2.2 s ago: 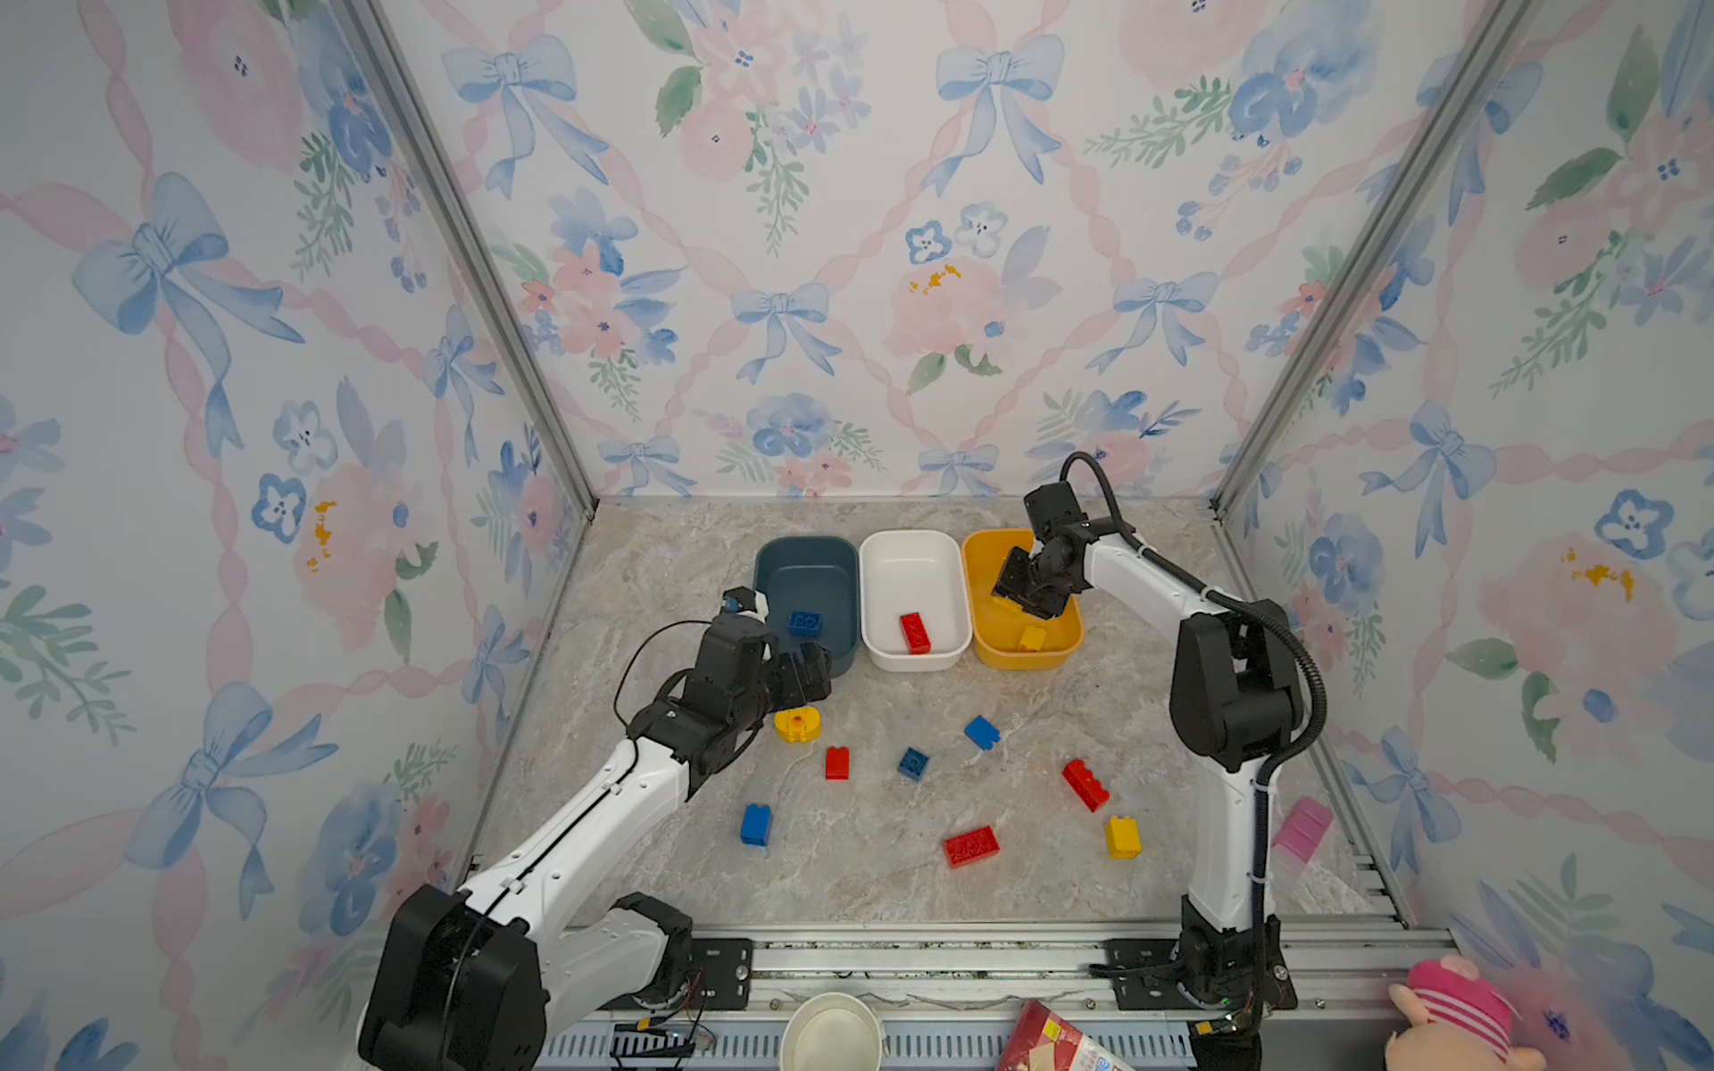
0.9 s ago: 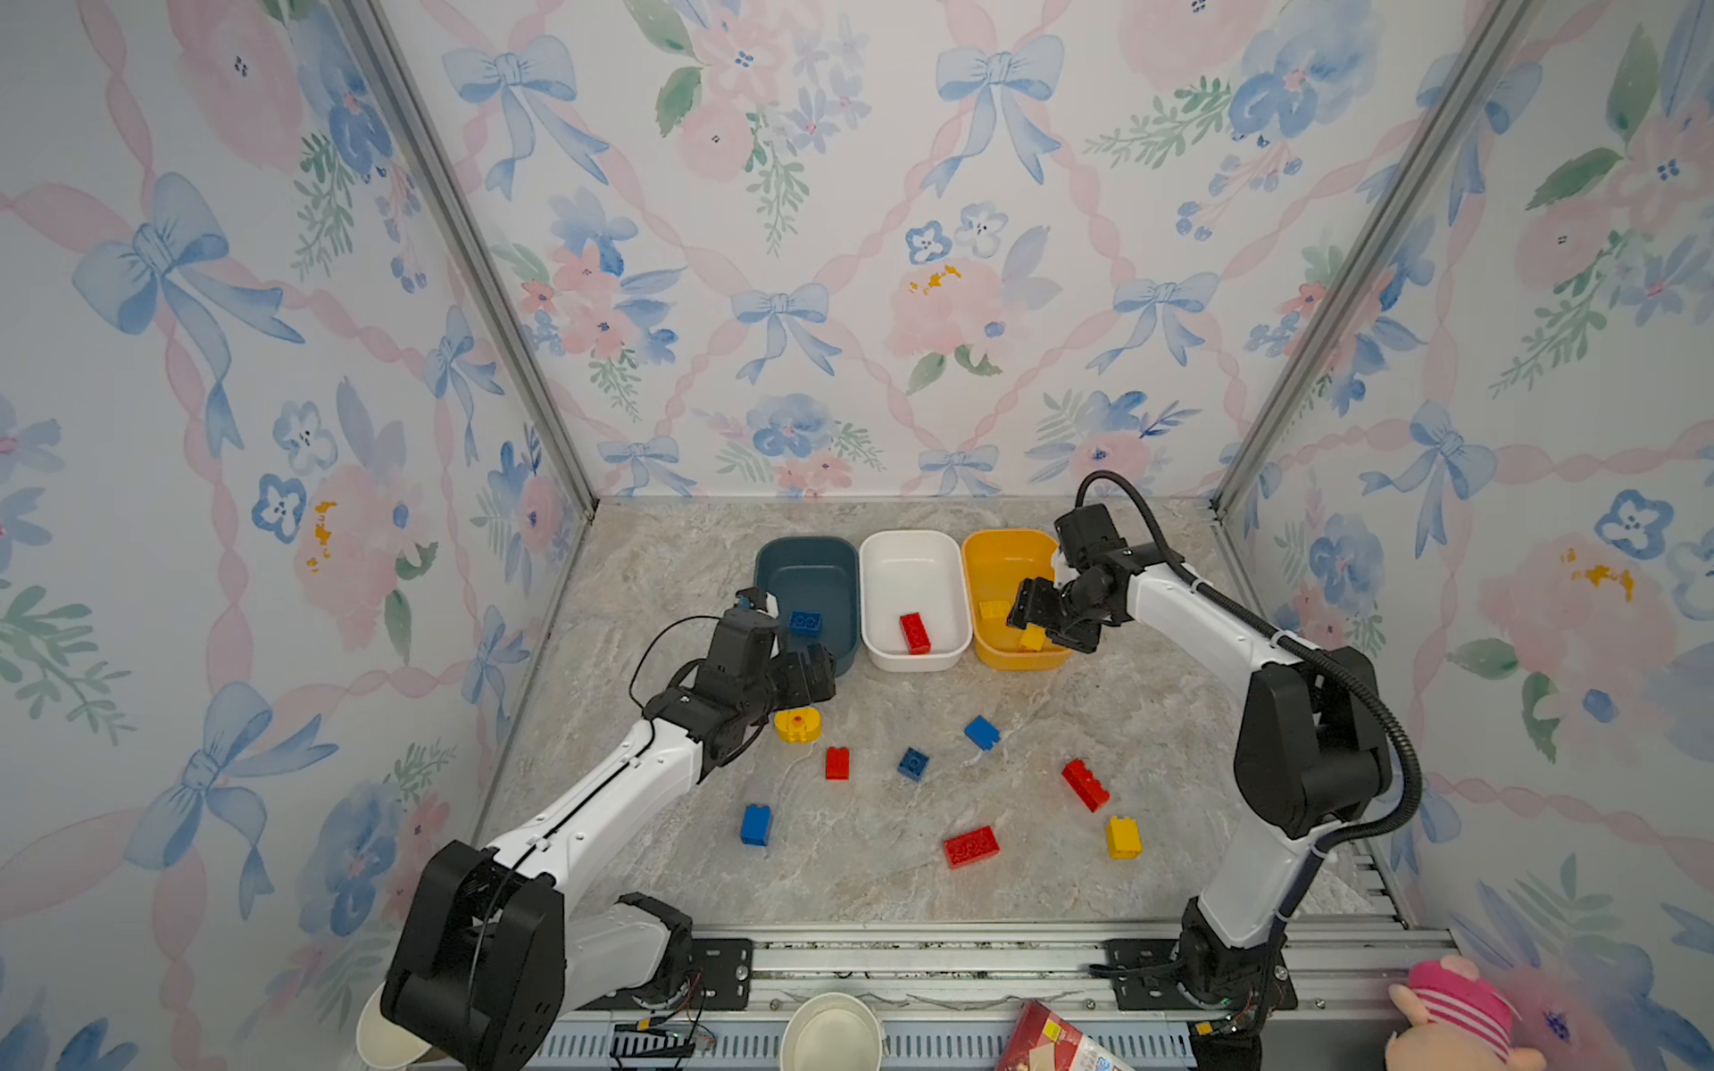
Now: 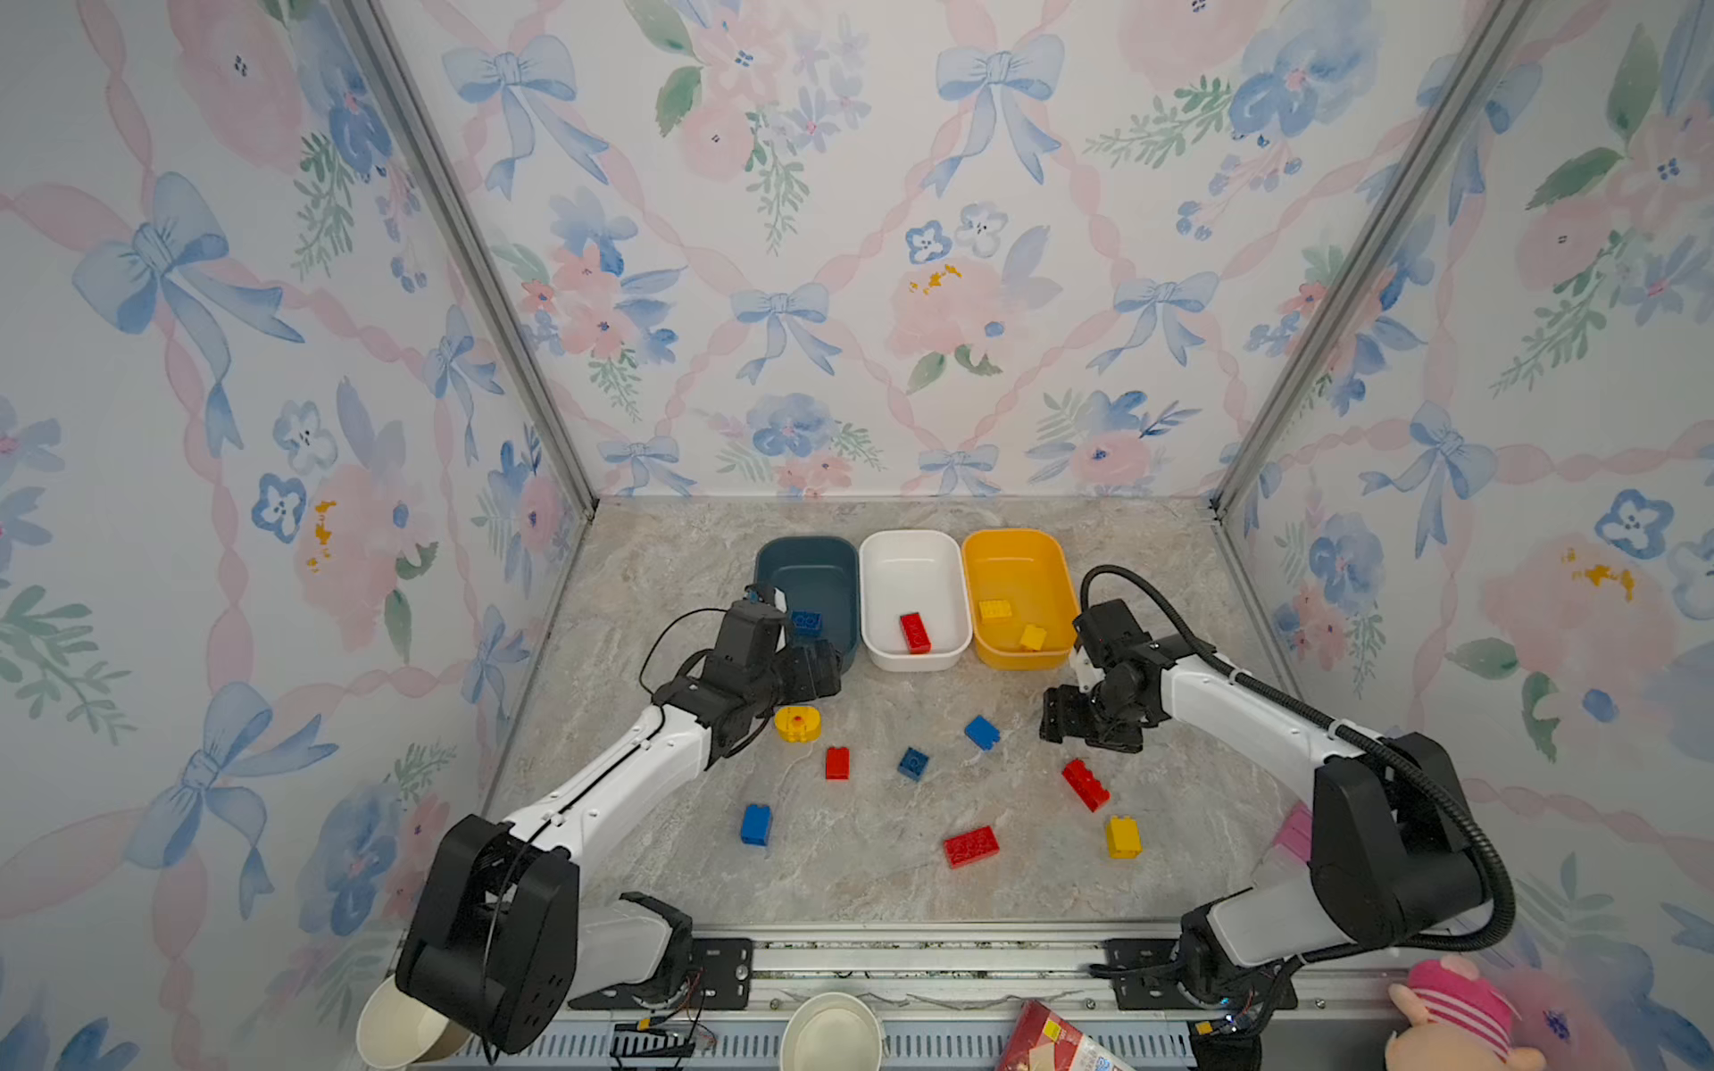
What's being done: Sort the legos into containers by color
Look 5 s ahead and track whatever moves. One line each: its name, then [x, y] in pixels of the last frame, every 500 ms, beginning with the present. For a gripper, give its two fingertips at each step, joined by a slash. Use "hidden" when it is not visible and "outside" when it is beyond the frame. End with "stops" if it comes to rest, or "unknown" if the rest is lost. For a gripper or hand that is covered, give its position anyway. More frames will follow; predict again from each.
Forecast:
long red lego brick: [1085, 785] [1085, 785] [1085, 785] [1083, 785] [1076, 768] [1040, 715] [988, 649] [944, 608] [937, 614] stops
robot's right gripper: [1041, 735]/[1092, 743] [1051, 773]/[1100, 775] [1064, 782]/[1101, 782] [1074, 785]/[1093, 784] [1070, 775]/[1087, 774] [1039, 710]/[1056, 710] [976, 646]/[992, 645] [931, 598]/[946, 597] [931, 612]/[946, 609] [929, 614]/[952, 610] [932, 622]/[961, 617]

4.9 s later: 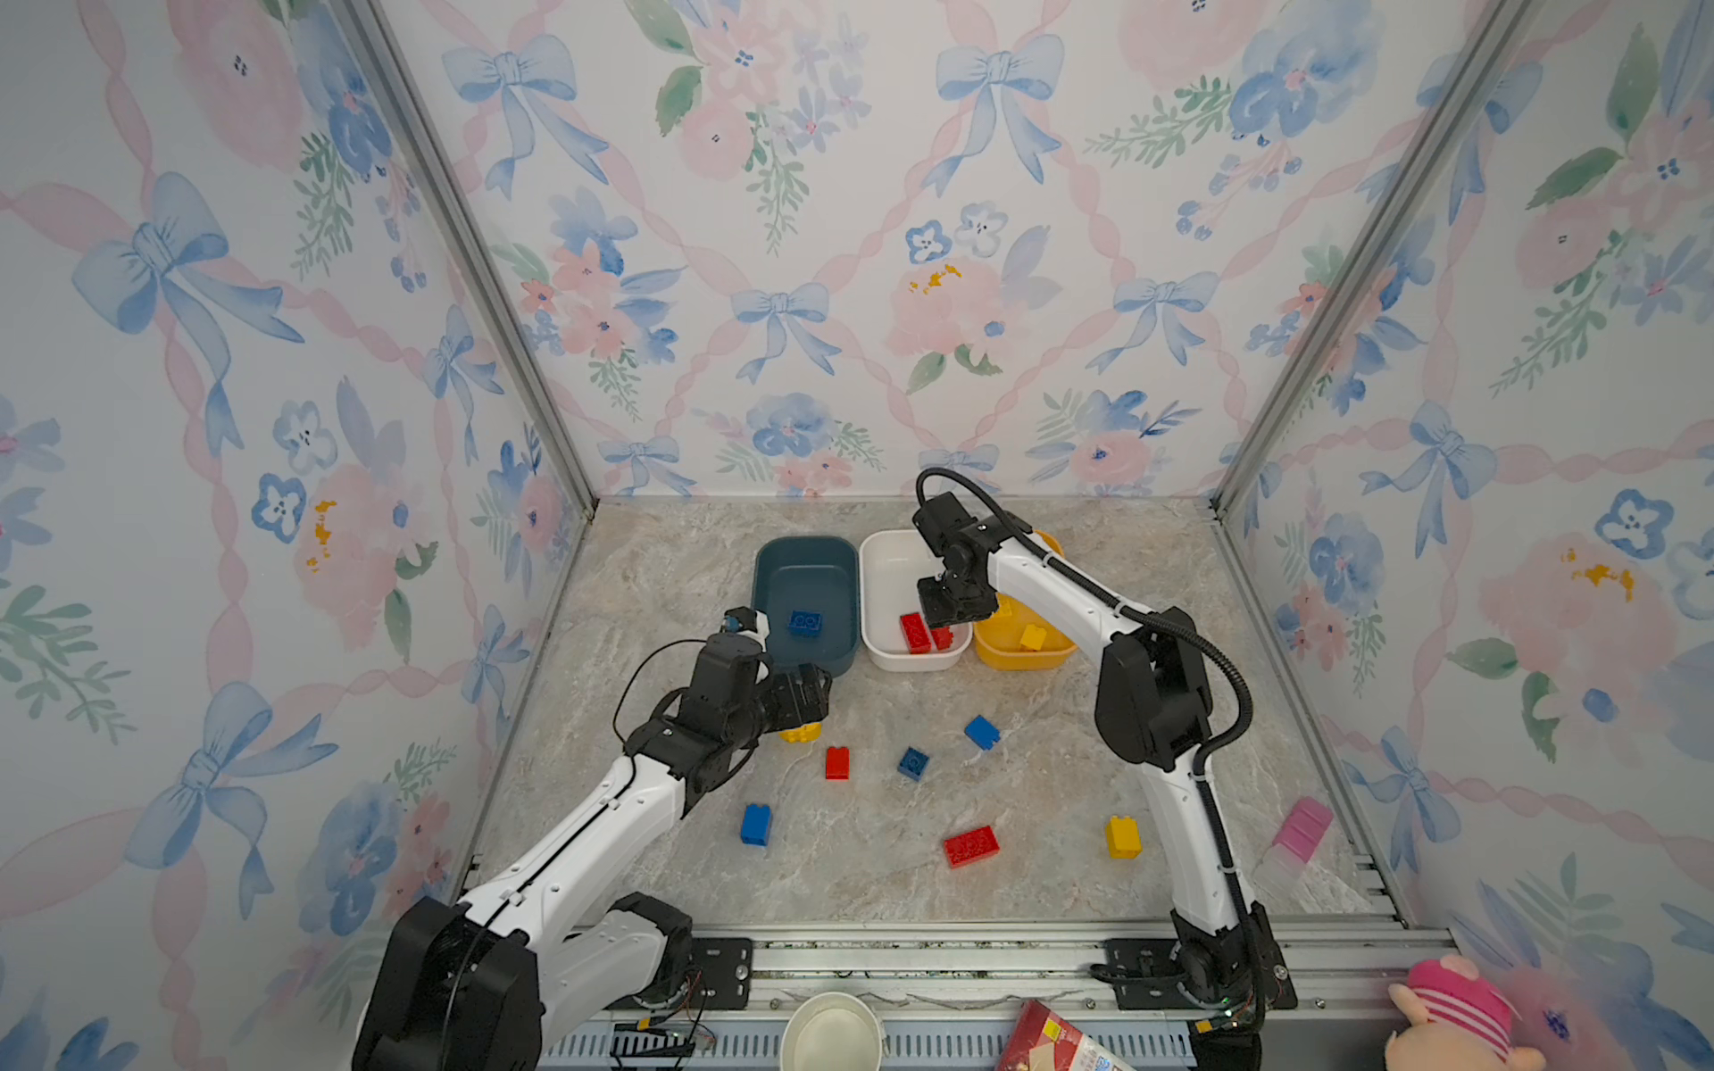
robot's right gripper: [930, 620]/[958, 615] [945, 639]/[979, 634] [963, 692]/[1000, 684] [964, 731]/[1003, 715] [963, 734]/[996, 715] [968, 739]/[992, 724] [972, 737]/[989, 726] [936, 699]/[954, 689] [884, 655]/[902, 647] [834, 624]/[852, 618] [816, 620]/[834, 614]

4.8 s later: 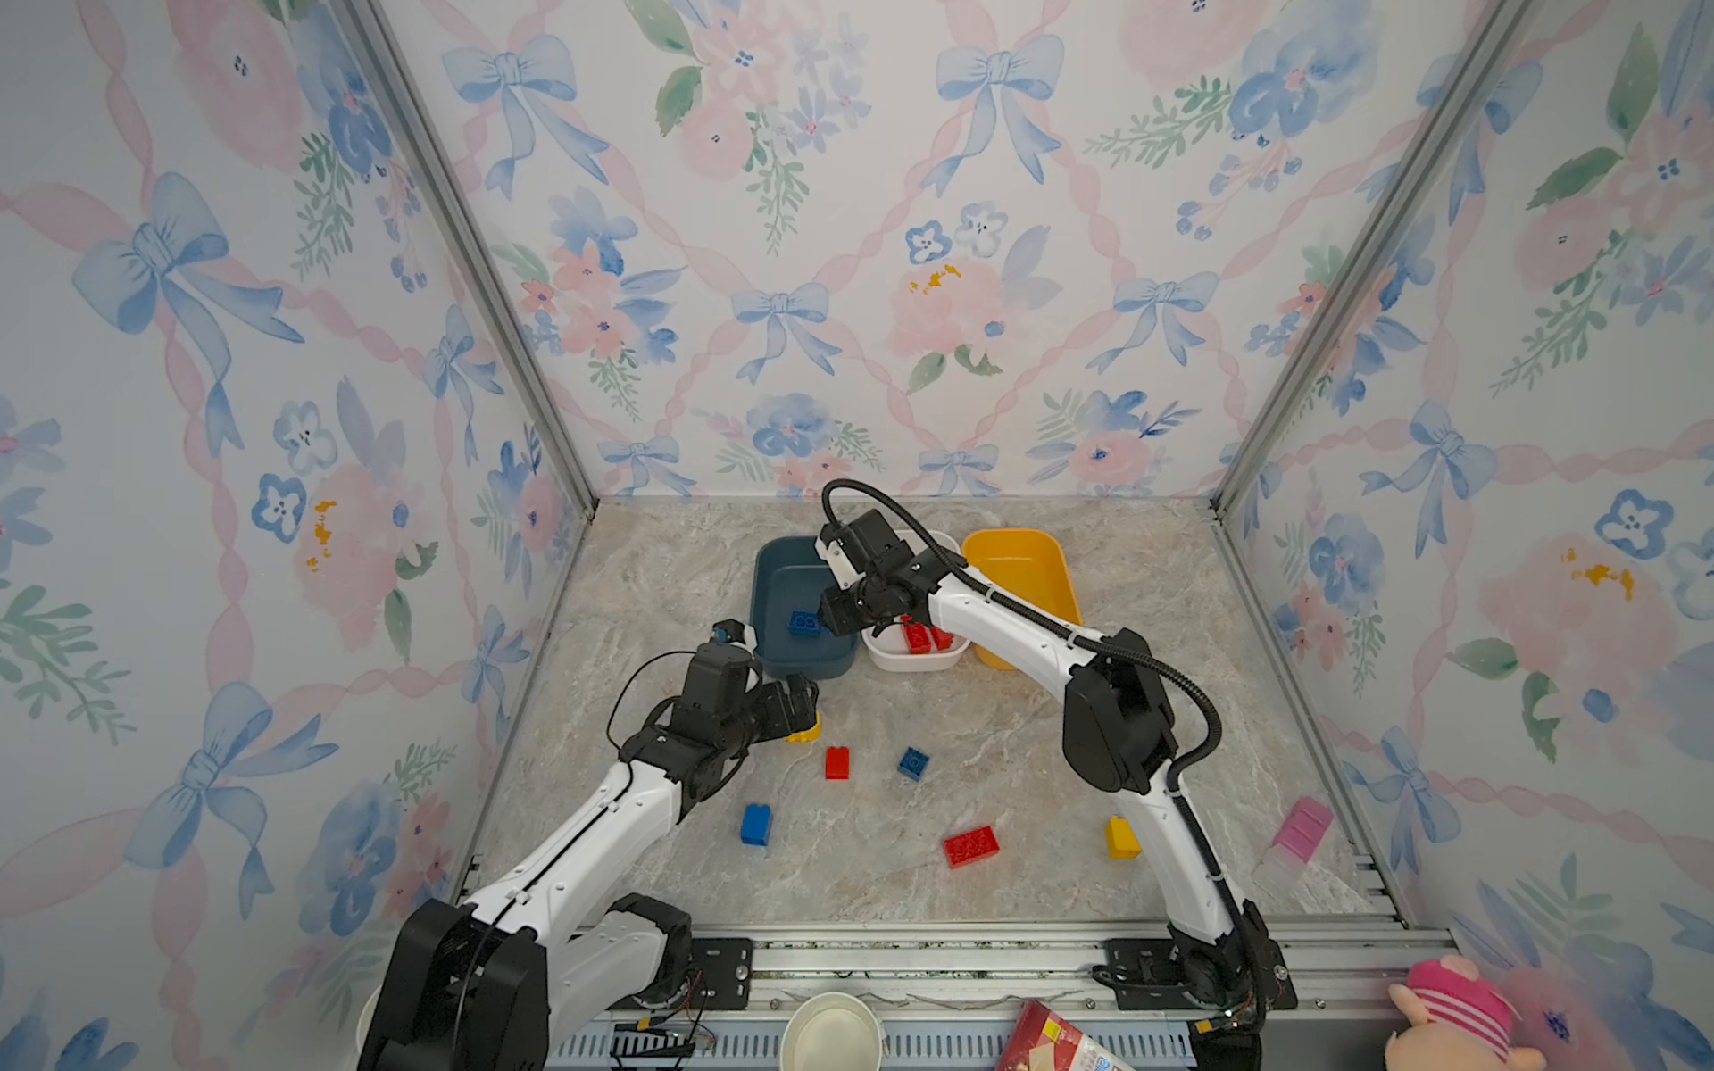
robot's left gripper: [757, 704]/[815, 690] [756, 705]/[815, 691] [758, 710]/[817, 697] [764, 709]/[824, 697] [771, 711]/[833, 705] [771, 723]/[832, 721] [773, 723]/[830, 722] [781, 722]/[829, 722] [786, 722]/[825, 723] [807, 716]/[845, 719] [882, 670]/[920, 676]
robot's right gripper: [818, 618]/[835, 612] [812, 621]/[839, 612] [809, 621]/[842, 610] [837, 638]/[882, 623] [887, 678]/[946, 661] [905, 684]/[964, 668] [909, 682]/[968, 667] [909, 683]/[969, 668] [912, 688]/[971, 673] [940, 689]/[1001, 681] [982, 708]/[1043, 708]

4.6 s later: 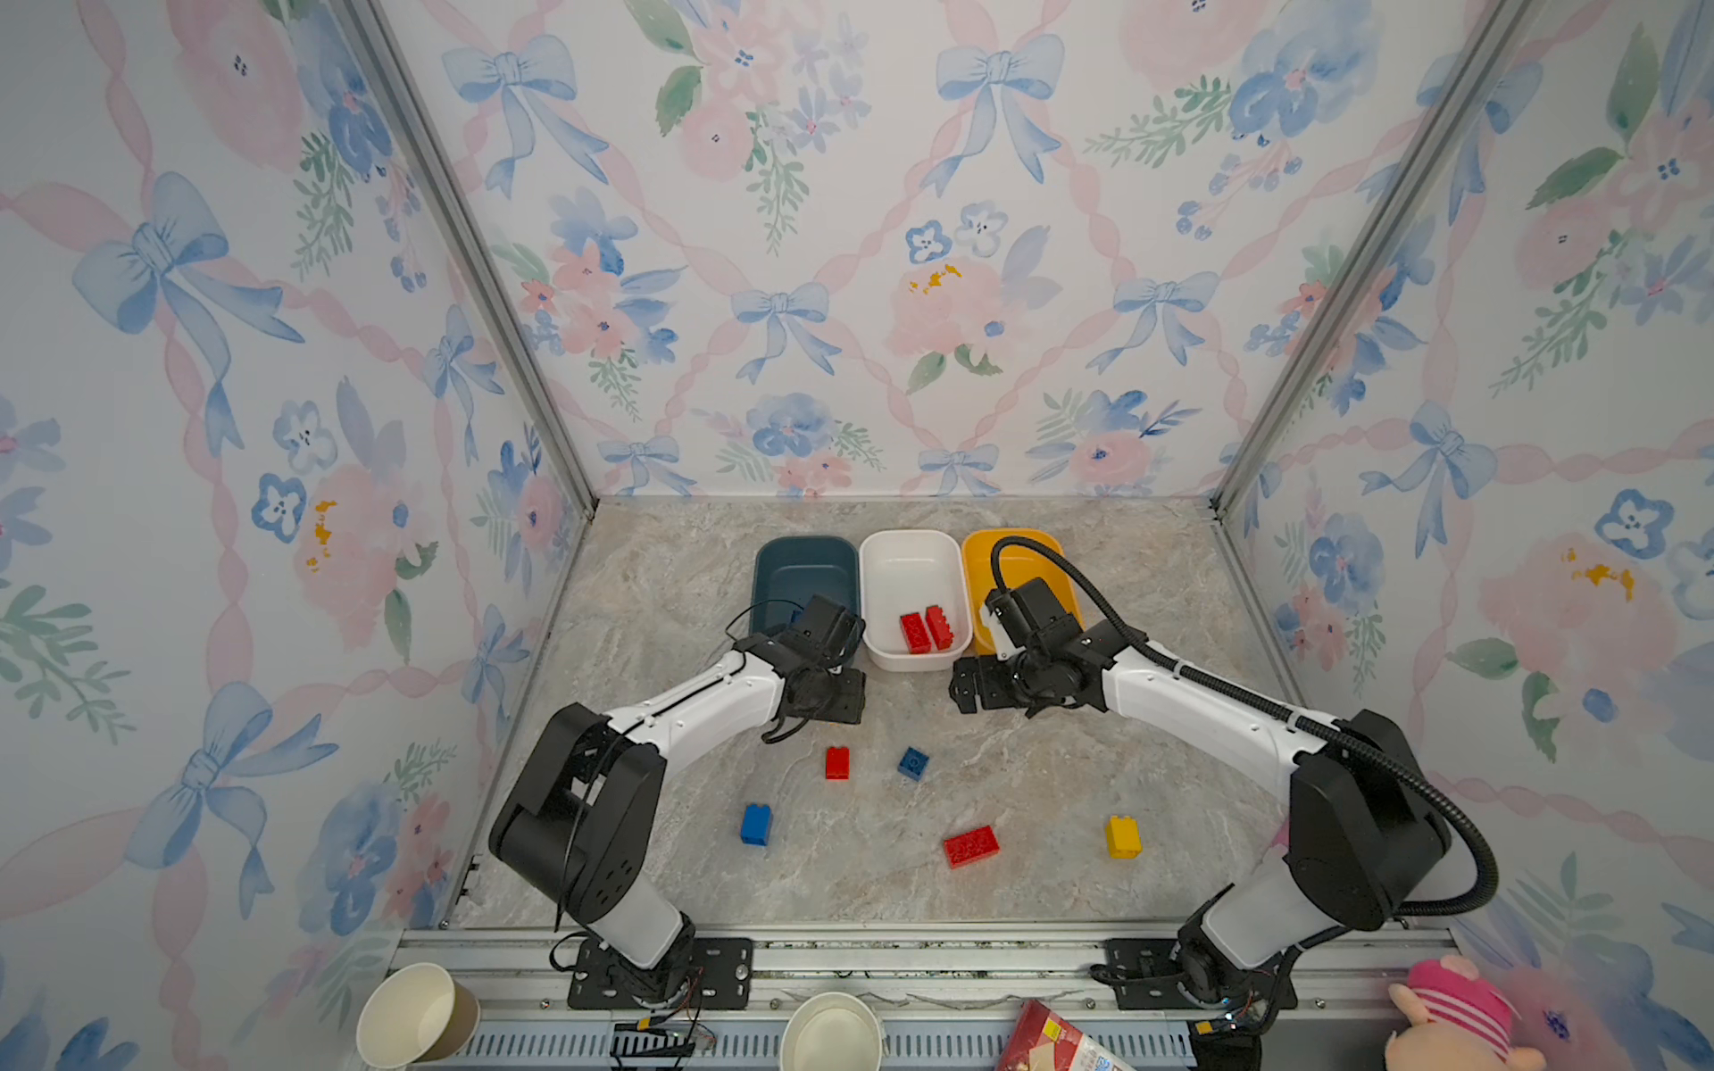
robot's left gripper: [823, 702]/[861, 706] [900, 661]/[938, 668] [966, 622]/[1003, 629] [1012, 605]/[1047, 611] [1000, 612]/[1047, 621] [997, 608]/[1048, 617] [991, 597]/[1048, 608] [949, 628]/[1008, 640] [927, 631]/[986, 642] [914, 633]/[972, 643] [894, 643]/[953, 650]
robot's right gripper: [952, 692]/[1013, 686] [994, 711]/[1056, 713] [1036, 715]/[1100, 724] [1050, 719]/[1116, 731] [1053, 716]/[1119, 729] [1053, 717]/[1119, 730] [1063, 735]/[1130, 752] [1077, 784]/[1146, 807] [1081, 804]/[1150, 834] [1083, 819]/[1138, 838] [1088, 826]/[1128, 837]

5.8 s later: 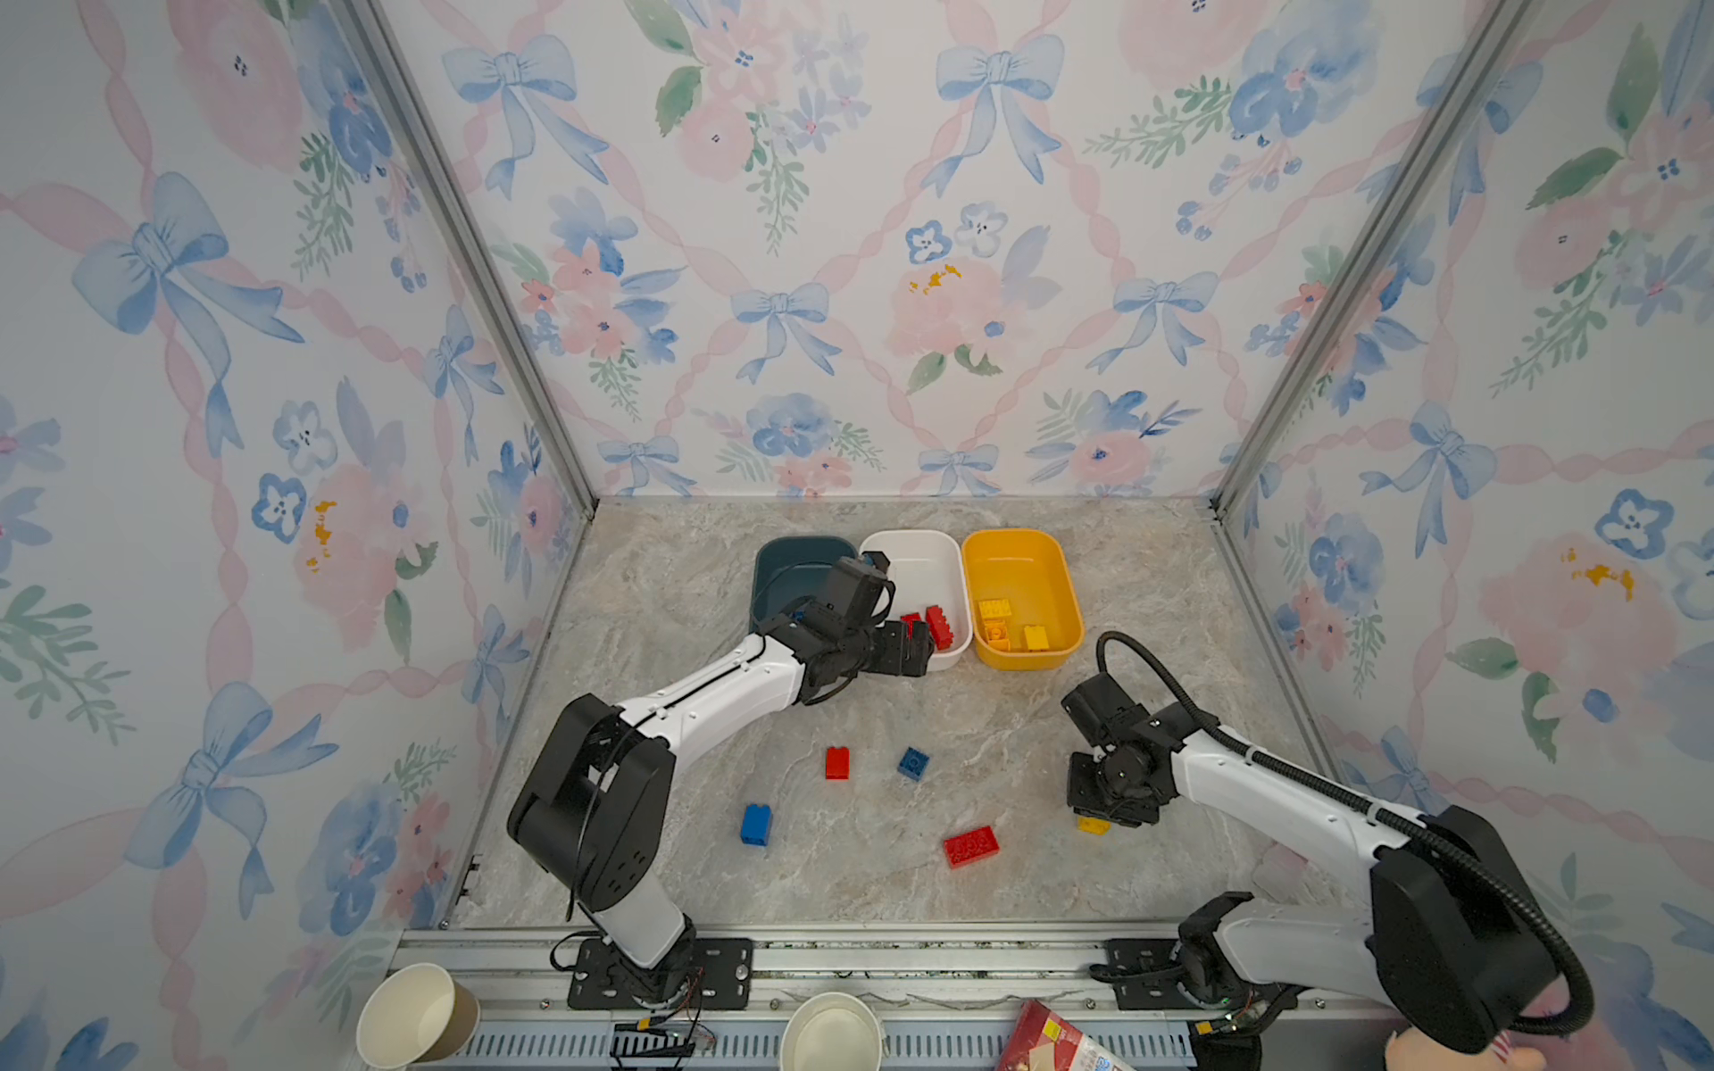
square yellow lego brick: [1093, 814] [1077, 745] [1062, 675] [1043, 619] [1033, 595] stops
robot's left gripper: [873, 642]/[932, 647] [862, 650]/[921, 653] [845, 656]/[906, 657] [828, 661]/[889, 659] [815, 667]/[877, 664] [812, 668]/[873, 664] [811, 670]/[872, 667] [808, 681]/[869, 677] [810, 694]/[870, 688] [815, 730]/[874, 729] [816, 751]/[869, 752]
robot's right gripper: [1079, 805]/[1102, 811] [1062, 737]/[1085, 742] [1050, 665]/[1072, 670] [1030, 612]/[1050, 617] [1021, 584]/[1040, 591] [1015, 579]/[1047, 589] [1015, 579]/[1051, 591] [1017, 592]/[1065, 607] [1006, 630]/[1067, 641] [1015, 671]/[1079, 680] [1016, 673]/[1080, 683]

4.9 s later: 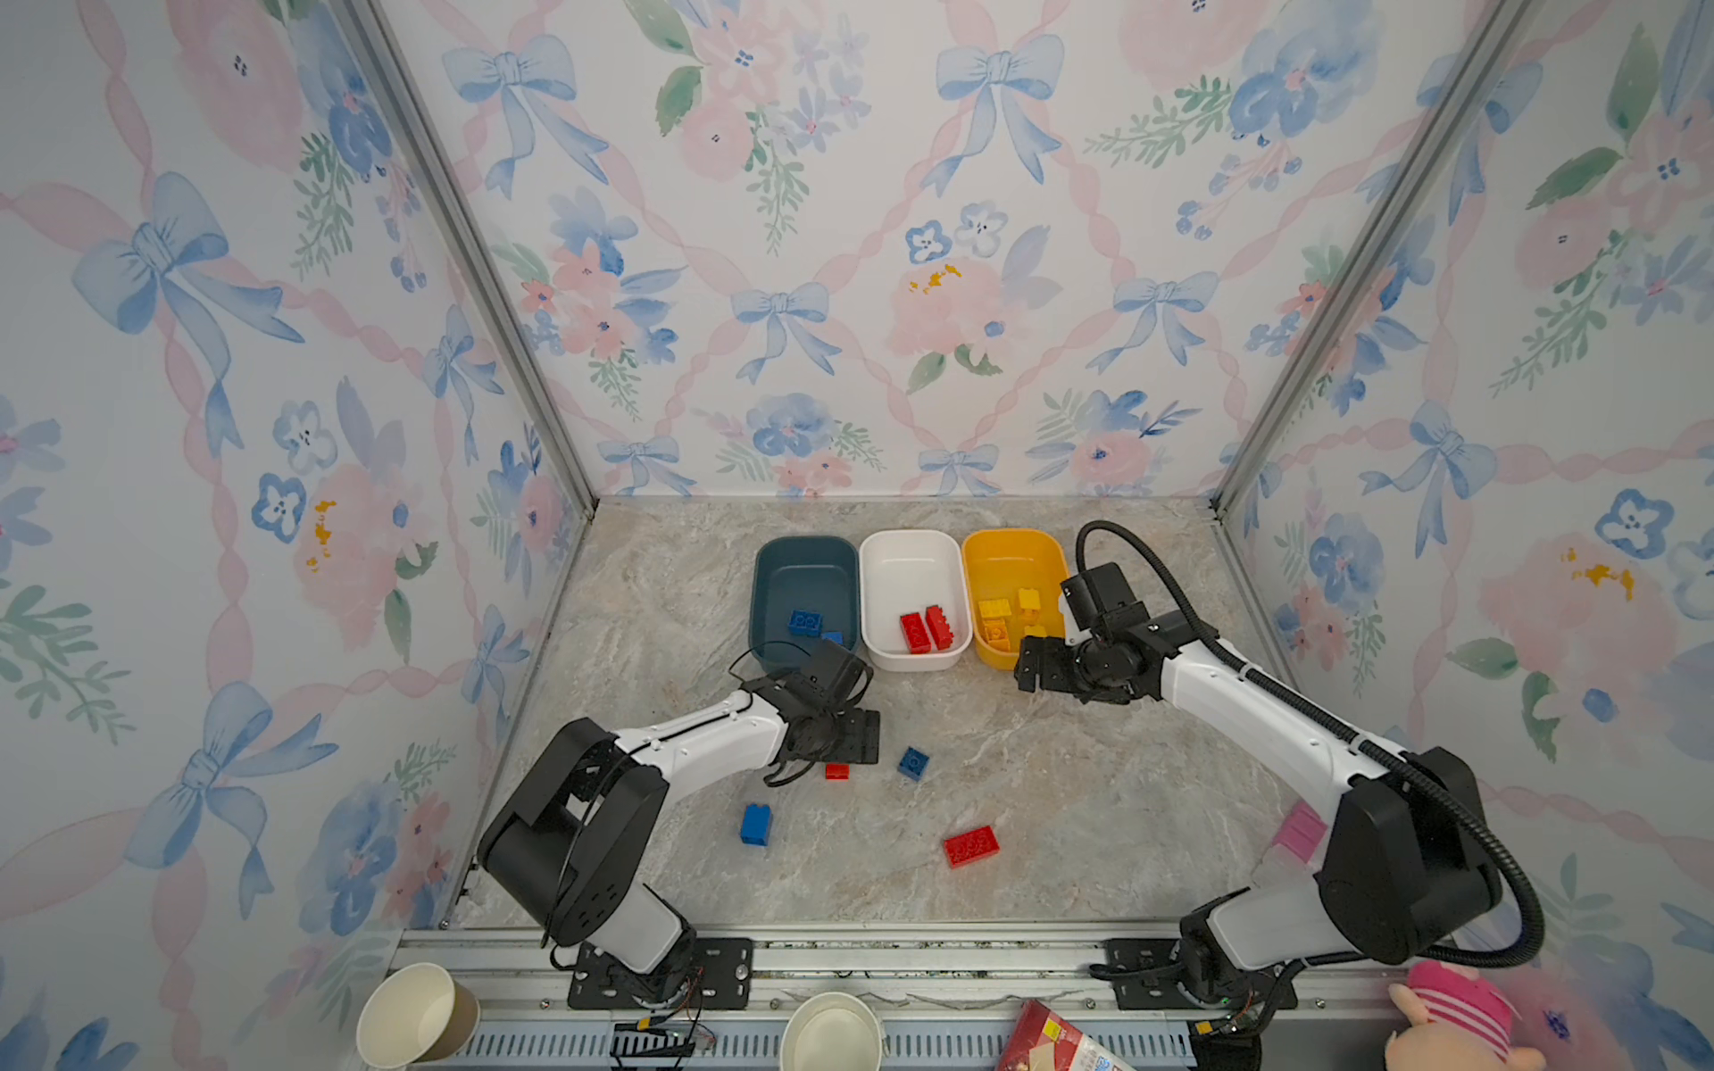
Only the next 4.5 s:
small red lego brick: [838, 763] [838, 763] [838, 763] [838, 763] hidden hidden hidden [886, 637] [886, 637] hidden
robot's left gripper: [818, 743]/[875, 744] [819, 757]/[859, 760] [830, 758]/[853, 760] [836, 759]/[855, 761] [876, 676]/[895, 678] [889, 605]/[907, 606] [881, 606]/[903, 607] [875, 606]/[910, 608] [870, 609]/[908, 611] [852, 634]/[895, 633]
robot's right gripper: [1016, 673]/[1080, 683] [1013, 675]/[1077, 685] [1011, 677]/[1076, 687] [1014, 682]/[1079, 691] [1022, 679]/[1088, 690] [1027, 679]/[1093, 691] [1030, 678]/[1096, 691] [1029, 682]/[1095, 694] [1001, 721]/[1068, 720] [969, 790]/[1033, 772]

